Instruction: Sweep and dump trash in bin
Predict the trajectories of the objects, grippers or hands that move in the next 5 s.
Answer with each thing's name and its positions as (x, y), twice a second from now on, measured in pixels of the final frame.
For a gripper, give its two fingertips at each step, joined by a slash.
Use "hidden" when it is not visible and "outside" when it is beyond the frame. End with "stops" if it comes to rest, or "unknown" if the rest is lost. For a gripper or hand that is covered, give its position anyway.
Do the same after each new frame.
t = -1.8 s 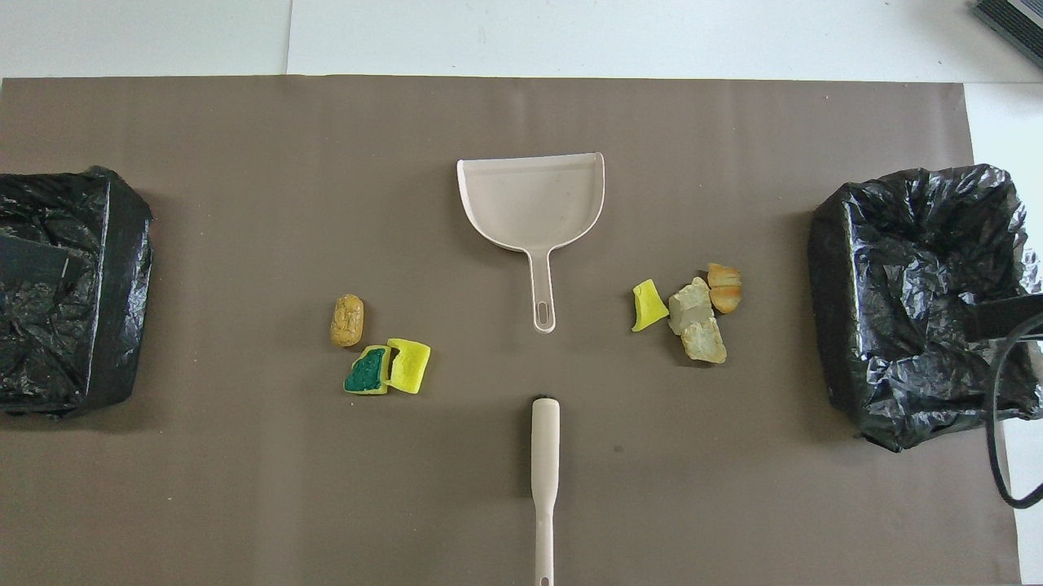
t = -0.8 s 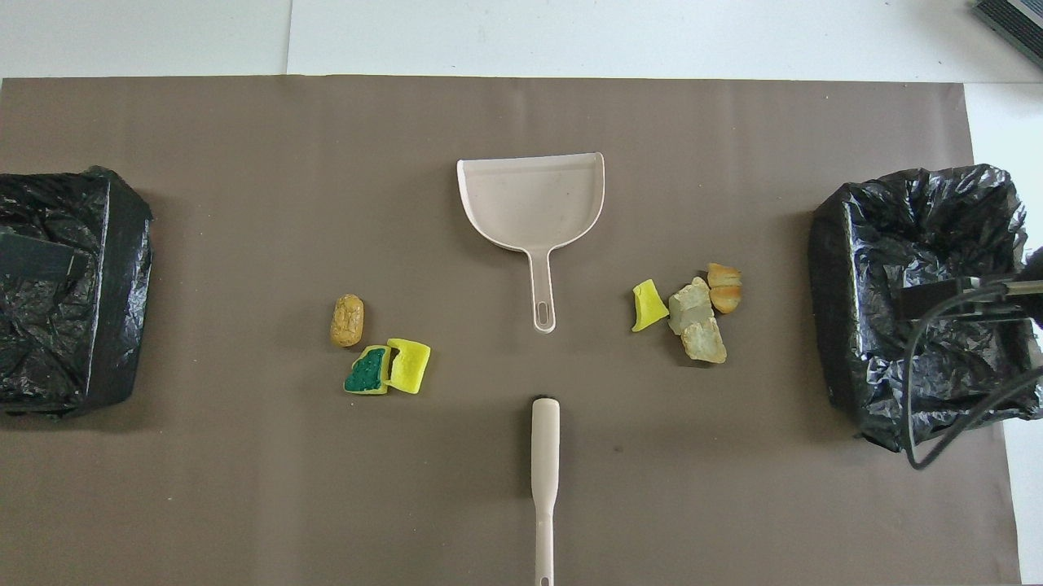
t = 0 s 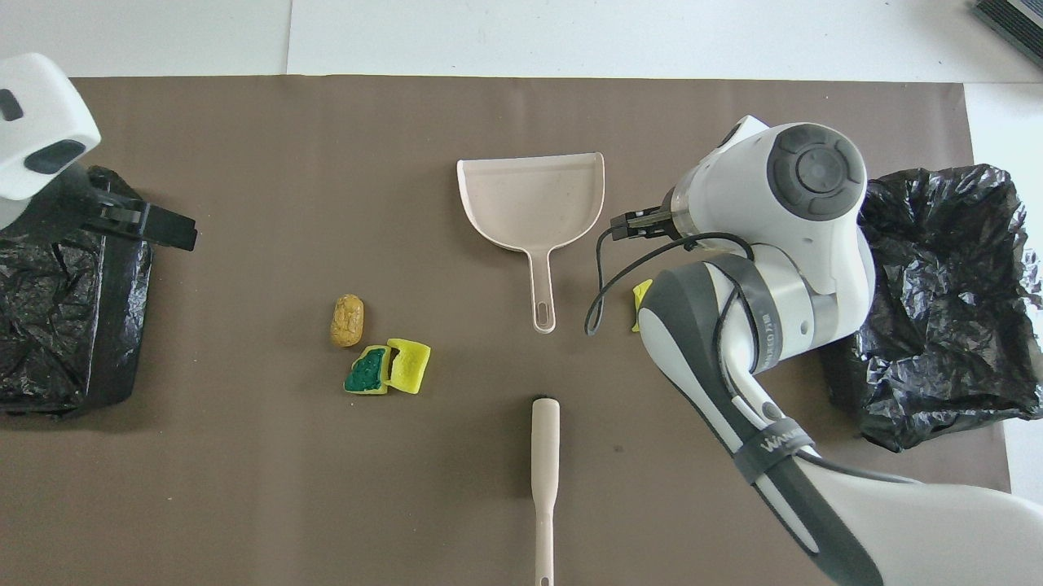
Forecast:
beige dustpan: (533, 213) (533, 213) (533, 213) (533, 213) (533, 213) (560, 206) (616, 228) (673, 244) (704, 263) (660, 293) (575, 328)
beige hand brush: (544, 487) (544, 487) (544, 487) (544, 487) (544, 487) (544, 487) (544, 487) (535, 478) (478, 427) (336, 322) (271, 332)
robot's left gripper: (247, 252)/(166, 238) (316, 333)/(239, 318) (428, 433)/(354, 424) (522, 513)/(454, 506) (572, 555)/(506, 550) (569, 555)/(509, 551) (567, 546)/(525, 545) (542, 526)/(525, 526) (438, 409)/(420, 410) (295, 359)/(277, 358) (267, 396)/(250, 395)
robot's right gripper: (658, 230)/(597, 238) (622, 258)/(564, 264) (595, 261)/(537, 267) (573, 278)/(516, 284) (566, 280)/(529, 284) (590, 272)/(571, 275) (692, 280)/(677, 293) (803, 290)/(794, 308) (816, 297)/(810, 318) (727, 321)/(722, 342) (642, 360)/(636, 381)

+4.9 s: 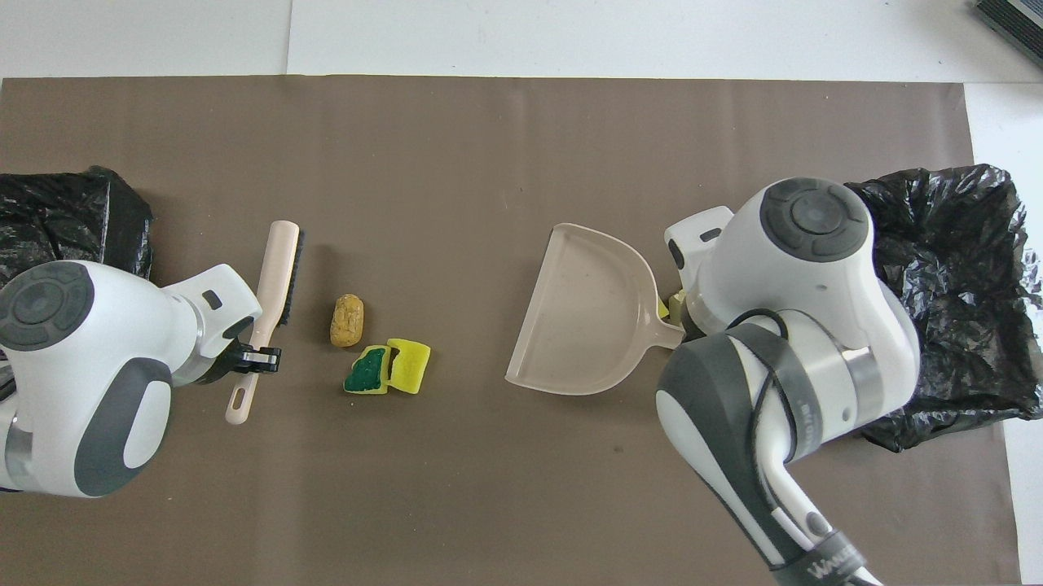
beige dustpan: (593, 316) (526, 362) (508, 371) (499, 376) (499, 376) (506, 370) (562, 340) (712, 291) (903, 267) (989, 289) (989, 319)
beige hand brush: (266, 316) (292, 377) (368, 402) (435, 427) (419, 397) (410, 380) (419, 393) (456, 440) (504, 504) (507, 503) (512, 500)
brown oval bread roll: (347, 321) (354, 322) (413, 338) (482, 350) (482, 347) (494, 339) (557, 307) (706, 258) (892, 235) (971, 261) (910, 303)
green and yellow sponge piece: (368, 371) (374, 374) (424, 397) (471, 410) (464, 404) (469, 395) (525, 365) (666, 318) (851, 298) (954, 329) (946, 363)
rectangular yellow sponge piece: (409, 365) (414, 366) (461, 377) (505, 394) (506, 393) (517, 387) (579, 360) (730, 317) (922, 295) (1021, 307) (987, 330)
robot's left gripper: (261, 382)/(243, 381) (290, 421)/(273, 420) (365, 441)/(348, 440) (434, 474)/(418, 471) (425, 435)/(408, 432) (411, 431)/(394, 428) (435, 454)/(417, 453) (506, 540)/(487, 539) (513, 559)/(495, 558) (519, 556)/(501, 556) (524, 553)/(507, 553)
robot's right gripper: (654, 353)/(648, 374) (604, 380)/(598, 401) (567, 394)/(560, 414) (564, 397)/(557, 416) (564, 397)/(557, 416) (590, 387)/(582, 406) (716, 343)/(707, 364) (875, 302)/(863, 322) outside outside outside

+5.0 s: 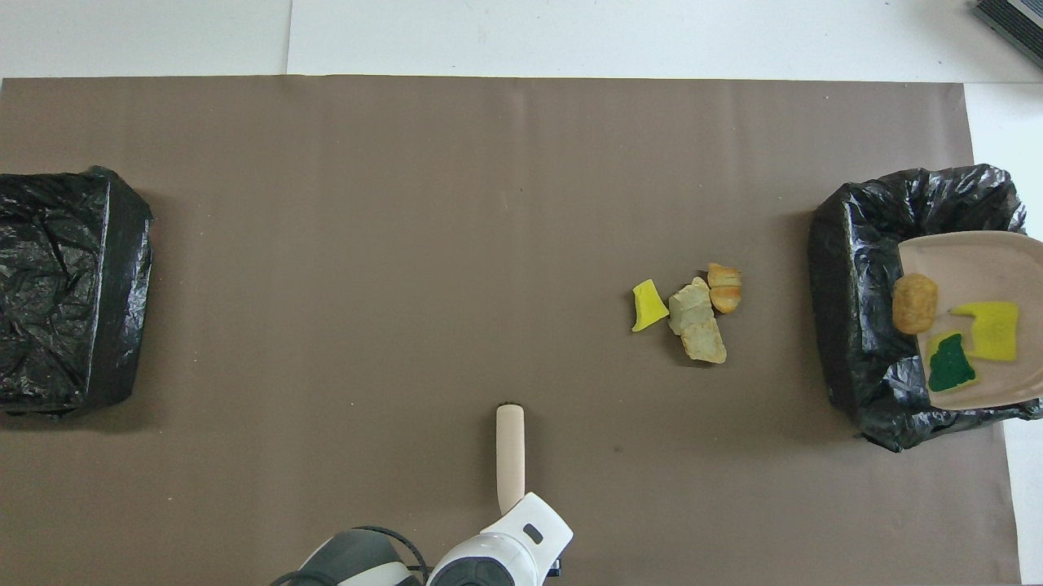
beige dustpan: (989, 319) (988, 317) (984, 302) (961, 279) (874, 287) (741, 286) (574, 276) (536, 232) (524, 241) stops
brown oval bread roll: (914, 303) (881, 303) (878, 303) (878, 303) hidden hidden (878, 303) stops
green and yellow sponge piece: (949, 361) (930, 372) (934, 371) hidden hidden hidden (944, 368) stops
rectangular yellow sponge piece: (991, 329) (955, 336) (947, 327) (928, 326) (948, 323) stops
robot's left gripper: (524, 553)/(507, 553) (524, 551)/(506, 552) (531, 550)/(497, 551) (525, 479)/(461, 478) (439, 338)/(370, 332) (296, 251)/(213, 240) (149, 229)/(48, 216) (115, 264)/(14, 243) (95, 292)/outside (77, 300)/outside (77, 301)/outside
robot's right gripper: outside outside outside outside (996, 253)/(999, 282) (818, 301)/(806, 325) (622, 348)/(603, 362) (552, 309)/(530, 311) (519, 303)/(498, 300) (523, 309)/(503, 307) (537, 311)/(506, 307)

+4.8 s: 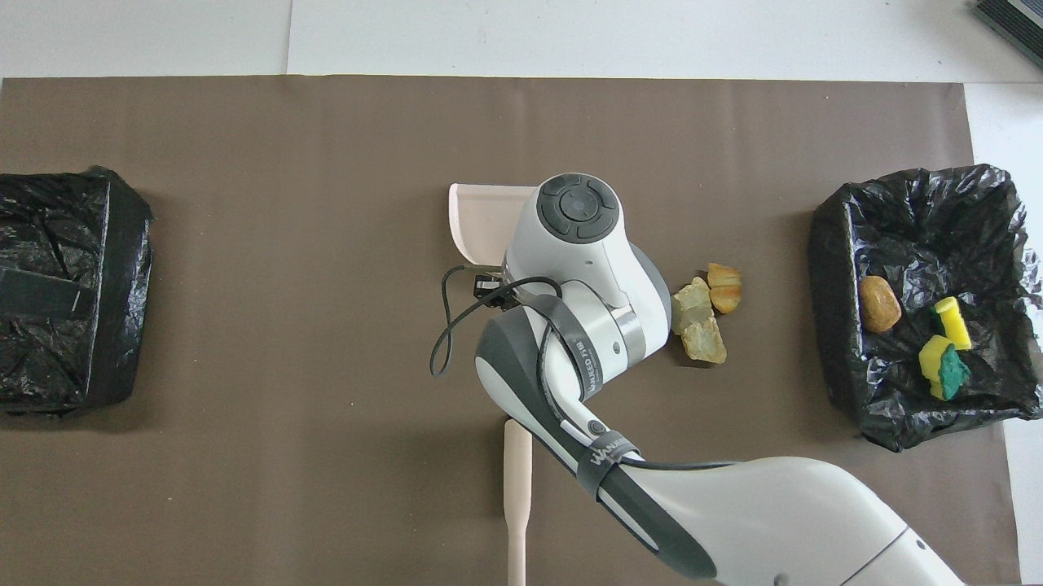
beige dustpan: (523, 243) (523, 243) (523, 243) (523, 243) (523, 243) (523, 243) (523, 243) (518, 228) (503, 226) (486, 247) (486, 275)
beige hand brush: (517, 503) (517, 503) (517, 503) (517, 503) (517, 503) (517, 503) (517, 503) (521, 503) (554, 496) (628, 479) (746, 418)
robot's left gripper: (77, 301)/outside (78, 301)/outside (173, 269)/(82, 242) (367, 260)/(294, 238) (505, 275)/(442, 263) (562, 311)/(504, 303) (538, 302)/(500, 296) (519, 292)/(499, 288) (480, 296)/(461, 285) (439, 298)/(426, 281) (434, 311)/(423, 293)
robot's right gripper: (528, 310)/(505, 307) (563, 304)/(507, 298) (632, 337)/(561, 337) (628, 440)/(557, 446) (593, 546)/(524, 543) (549, 559)/(484, 555) (550, 567)/(488, 564) (529, 567)/(509, 565) (553, 564)/(535, 563) (659, 540)/(640, 540) (780, 478)/(760, 478)

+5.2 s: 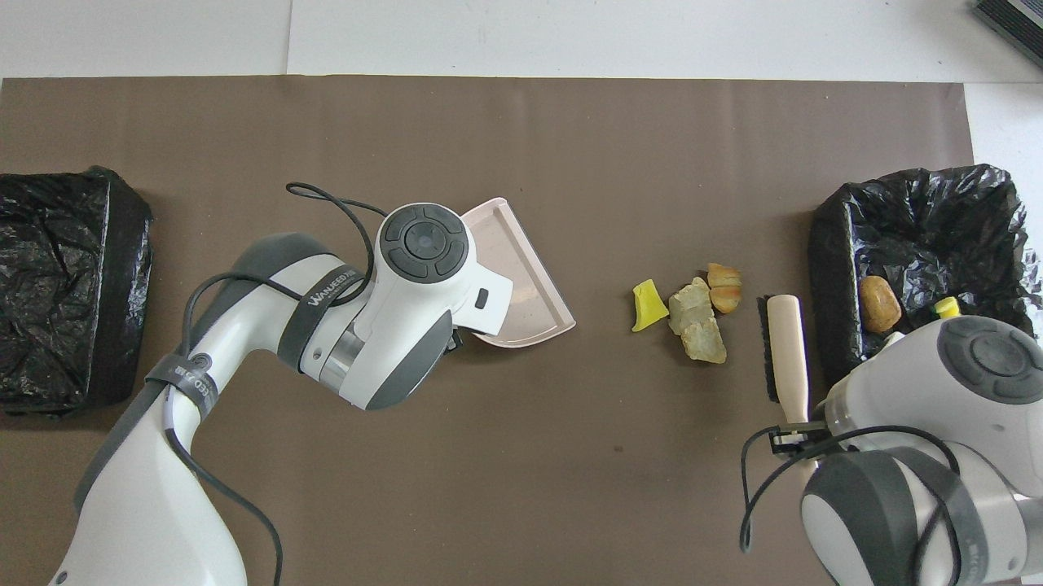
beige dustpan: (487, 286) (495, 302) (508, 315) (513, 319) (513, 319) (512, 319) (504, 318) (479, 331) (448, 369) (447, 389) (447, 389)
beige hand brush: (794, 389) (814, 344) (757, 332) (666, 357) (672, 356) (710, 343) (722, 334) (684, 366) (629, 417) (552, 453) (518, 457)
wedge-shaped yellow sponge scrap: (649, 304) (649, 304) (637, 309) (583, 314) (547, 316) (525, 317) (511, 317) (482, 332) (447, 369) (444, 386) (425, 366)
small orange-crusted bread piece: (724, 286) (724, 286) (699, 296) (629, 313) (589, 317) (566, 317) (553, 318) (527, 336) (493, 376) (489, 392) (463, 365)
pale bread chunk: (689, 304) (689, 304) (670, 318) (609, 341) (573, 348) (553, 351) (538, 352) (509, 370) (471, 409) (469, 429) (453, 425)
striped bread chunk: (704, 339) (704, 339) (692, 346) (636, 374) (605, 399) (590, 418) (585, 425) (585, 425) (570, 424) (524, 419) (488, 410)
robot's left gripper: (434, 322)/(424, 303) (446, 349)/(438, 329) (453, 354)/(445, 334) (453, 354)/(445, 335) (452, 354)/(445, 335) (452, 354)/(445, 335) (440, 349)/(433, 329) (384, 372)/(380, 350) (371, 407)/(368, 386) stops
robot's right gripper: (808, 446)/(789, 447) (832, 354)/(813, 357) (784, 358)/(767, 362) (674, 403)/(658, 405) (611, 430)/(594, 430) (709, 406)/(689, 407) (739, 381)/(721, 384) (655, 439)/(638, 440) (642, 493)/(625, 491) (540, 515)/(523, 513) (527, 519)/(509, 518)

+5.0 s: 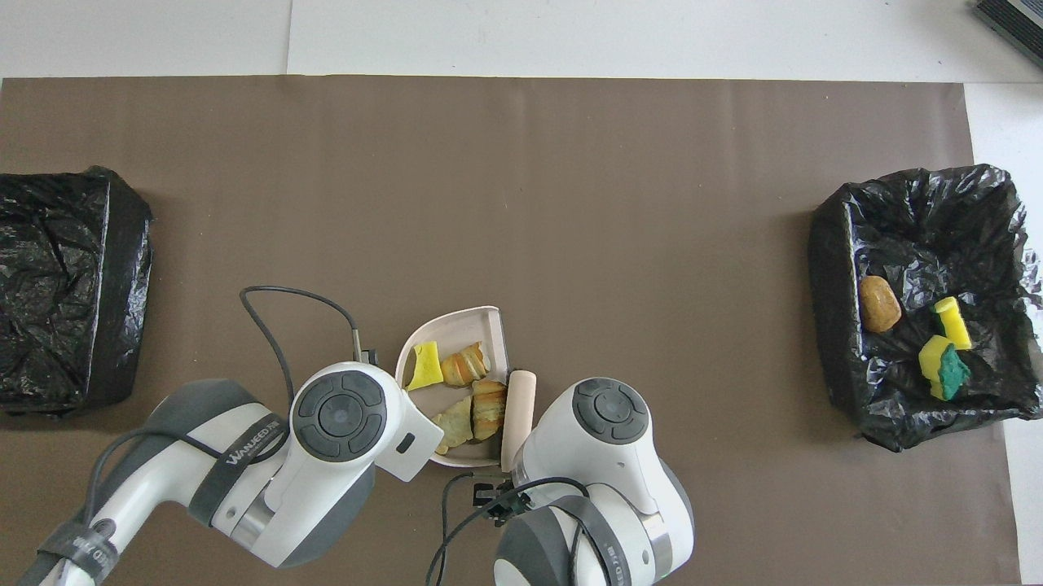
beige dustpan: (447, 389) (447, 389) (396, 338) (240, 286) (101, 286) (22, 263) (4, 276) hidden hidden hidden hidden
beige hand brush: (513, 457) (557, 456) (588, 462) (565, 483) stops
wedge-shaped yellow sponge scrap: (425, 366) (425, 366) (370, 315) (216, 259) (81, 252) hidden hidden (0, 269) hidden hidden hidden
small orange-crusted bread piece: (463, 365) (463, 365) (414, 313) (268, 262) (138, 259) (27, 237) hidden hidden (55, 259) stops
pale bread chunk: (453, 425) (453, 425) (397, 377) (240, 329) (104, 329) (6, 305) hidden hidden (10, 317) stops
striped bread chunk: (487, 410) (490, 410) (442, 359) (293, 316) (159, 316) (53, 297) (6, 293) (55, 324) (65, 329) stops
robot's left gripper: (377, 411)/(374, 390) (376, 411)/(374, 389) (314, 360)/(311, 337) (126, 303)/(124, 278) outside outside outside outside outside outside outside
robot's right gripper: (519, 519)/(501, 518) (590, 520)/(571, 521) (595, 528)/(576, 526) (567, 541)/(549, 539) (578, 540)/(532, 536) (615, 466)/(544, 458) (740, 355)/(663, 342) (872, 314)/(784, 292) outside/(957, 289) outside/(965, 296) outside/(954, 300)

